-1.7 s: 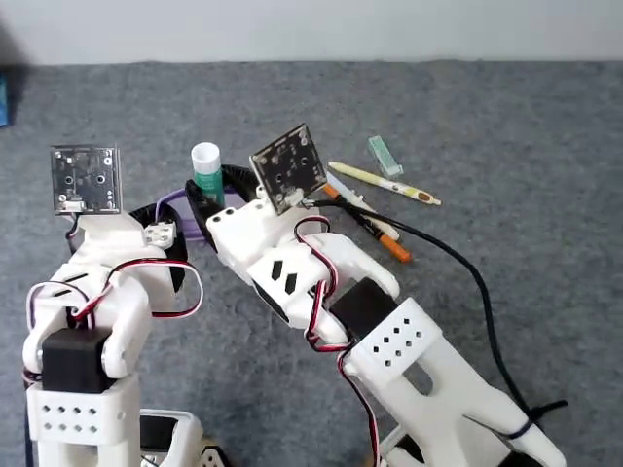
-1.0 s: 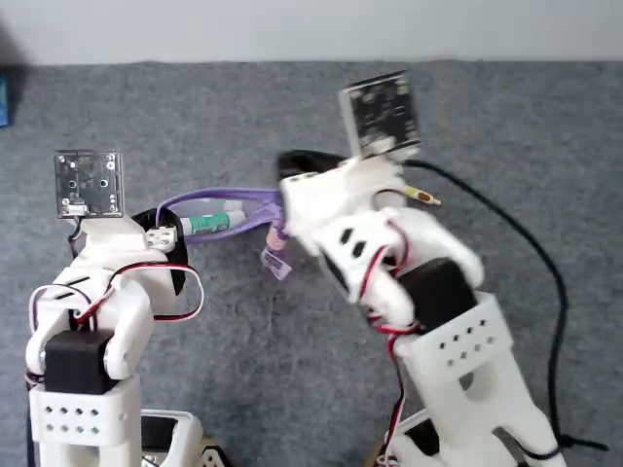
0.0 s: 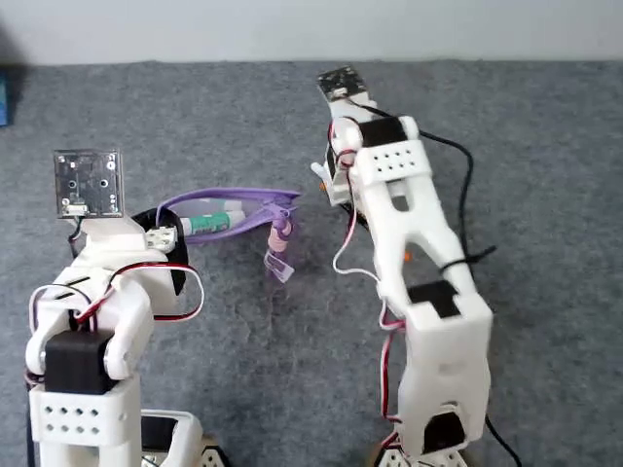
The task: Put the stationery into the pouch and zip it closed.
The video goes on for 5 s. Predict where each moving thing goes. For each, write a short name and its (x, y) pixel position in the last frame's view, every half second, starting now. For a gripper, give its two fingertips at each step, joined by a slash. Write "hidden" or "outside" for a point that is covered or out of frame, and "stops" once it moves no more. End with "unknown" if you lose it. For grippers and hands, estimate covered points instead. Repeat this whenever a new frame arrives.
white pen: (355, 201) (355, 201) (359, 191) (363, 173) (364, 100) (341, 68) (349, 129) (368, 193) (315, 172) (237, 187) (216, 218)
orange and black marker: (366, 223) (366, 223) (376, 225) (387, 228) (384, 243) (384, 243) hidden hidden hidden (384, 243) (384, 243)
right gripper: (345, 204)/(370, 187) (349, 208)/(368, 194) (356, 203)/(370, 192) (361, 189)/(375, 181) (362, 123)/(377, 117) (336, 105)/(355, 98) (332, 163)/(357, 157) (348, 219)/(378, 216) (293, 166)/(322, 168) (213, 171)/(239, 167) (192, 180)/(216, 157)

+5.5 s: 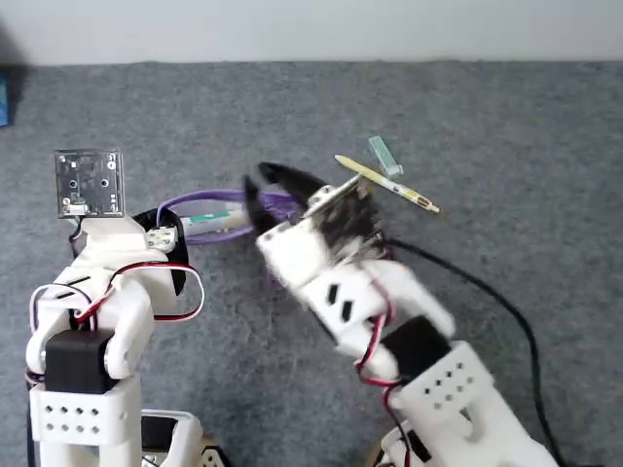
orange and black marker: hidden hidden (384, 243) (384, 243) (384, 243) (380, 229) (367, 222) (374, 243) (396, 267) (376, 218) (264, 202)
right gripper: (246, 177)/(260, 166) (350, 186)/(371, 183) (359, 208)/(384, 200) (364, 215)/(387, 207) (366, 213)/(383, 206) (366, 191)/(382, 186) (354, 169)/(372, 165) (363, 177)/(387, 172) (393, 210)/(419, 203) (376, 171)/(404, 164) (249, 167)/(271, 153)

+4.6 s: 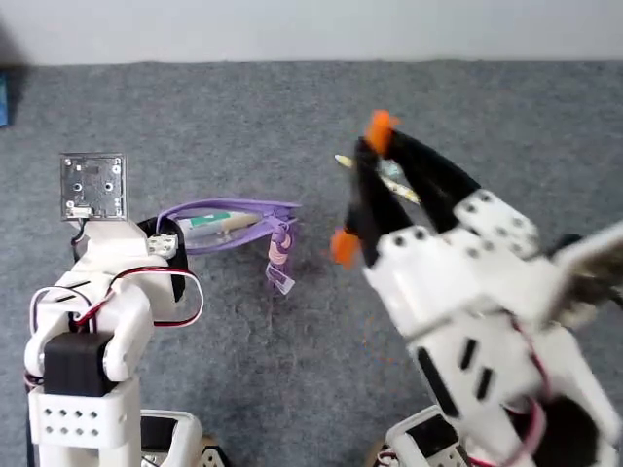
orange and black marker: (362, 188) (239, 205) (216, 188) (228, 218) (231, 224) stops
right gripper: (362, 143)/(390, 135) (221, 173)/(241, 158) (185, 167)/(202, 153) (254, 156)/(271, 144) (354, 151)/(377, 144) (378, 163)/(403, 155) (379, 163)/(400, 155) (379, 163)/(396, 155) (383, 151)/(399, 143) (387, 130)/(405, 124) (324, 193)/(342, 182)

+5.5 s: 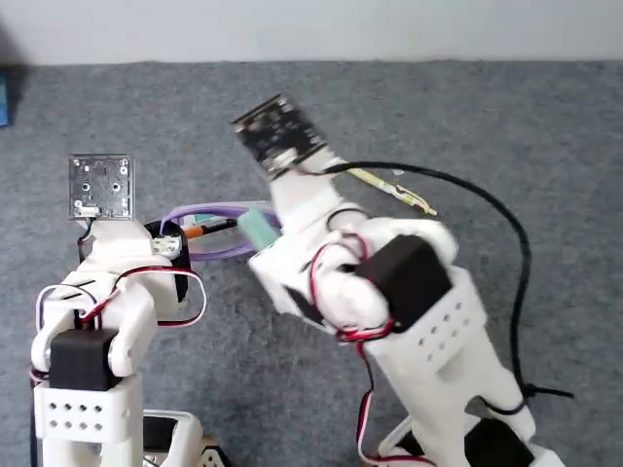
mint green rectangular eraser: (264, 237) (219, 248) (229, 230) (237, 228) (339, 371) (356, 375) (356, 375) (356, 375) (356, 375) hidden hidden
right gripper: (261, 255)/(279, 241) (216, 262)/(234, 248) (226, 245)/(243, 232) (228, 243)/(249, 225) (238, 248)/(261, 227) (281, 278)/(304, 257) (338, 362)/(352, 339) (364, 384)/(359, 357) (362, 387)/(356, 361) (357, 383)/(352, 367) (353, 376)/(350, 359)

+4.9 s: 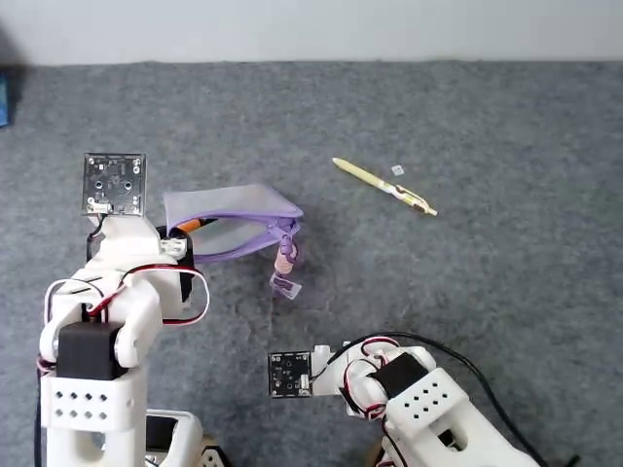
purple mesh zipper pouch: (232, 223) (232, 223) (232, 223) (232, 223) (232, 223) (227, 219) (223, 215) stops
mint green rectangular eraser: hidden (341, 318) (334, 253) (279, 207) (195, 200) (202, 191) (208, 181) (209, 174) (206, 170) (202, 165) (208, 173)
left gripper: (167, 239)/(174, 237) (167, 239)/(174, 237) (167, 239)/(174, 237) (167, 239)/(174, 237) (167, 239)/(174, 237) (159, 222)/(166, 220) (151, 204)/(158, 203) (148, 198)/(155, 196) stops
right gripper: (355, 383)/(350, 367) (342, 345)/(350, 329) (320, 260)/(343, 245) (260, 209)/(288, 194) (176, 201)/(202, 185) (183, 190)/(210, 174) (189, 180)/(217, 163) (191, 171)/(219, 156) (190, 165)/(216, 151) (189, 159)/(214, 147) (220, 150)/(231, 136)

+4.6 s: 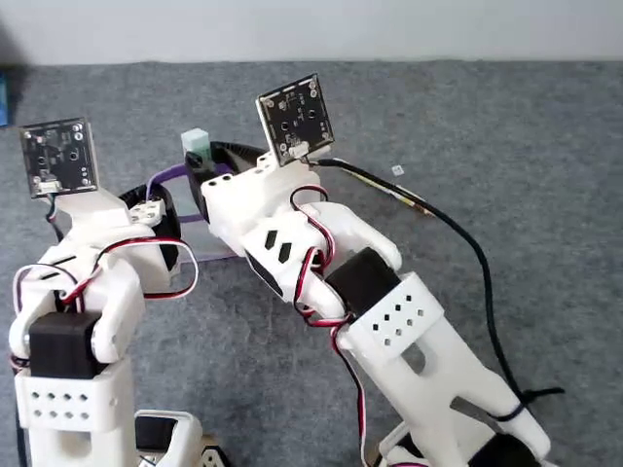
mint green rectangular eraser: (201, 164) (210, 176) (205, 185) hidden hidden hidden hidden hidden hidden hidden hidden
yellow pen: (385, 187) (385, 187) (385, 187) hidden hidden (385, 187) (384, 188) (381, 196) (377, 201) hidden (349, 197)
right gripper: (189, 158)/(213, 146) (228, 149)/(236, 133) (207, 191)/(218, 179) (270, 184)/(280, 172) (322, 179)/(334, 164) (351, 185)/(370, 167) (361, 187)/(380, 169) (361, 186)/(372, 176) (356, 172)/(367, 164) (343, 147)/(357, 140) (327, 154)/(343, 148)

